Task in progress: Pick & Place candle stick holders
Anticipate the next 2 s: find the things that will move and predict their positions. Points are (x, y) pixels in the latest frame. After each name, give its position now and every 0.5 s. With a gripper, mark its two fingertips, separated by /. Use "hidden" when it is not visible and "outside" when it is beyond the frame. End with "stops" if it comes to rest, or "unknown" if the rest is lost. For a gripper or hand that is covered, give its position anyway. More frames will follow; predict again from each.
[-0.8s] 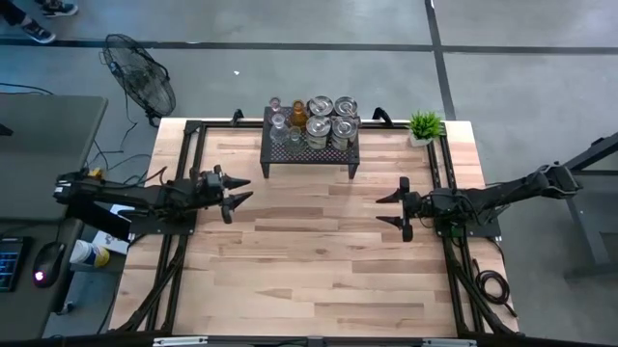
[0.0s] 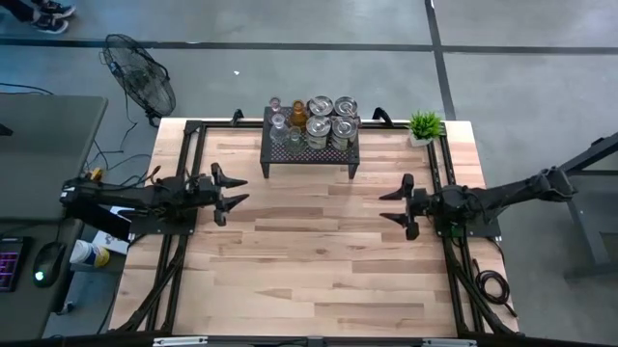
robot's left gripper: (248, 184)/(250, 195) (247, 186)/(249, 198) (248, 194)/(247, 206) (248, 201)/(245, 214) (248, 201)/(245, 214)

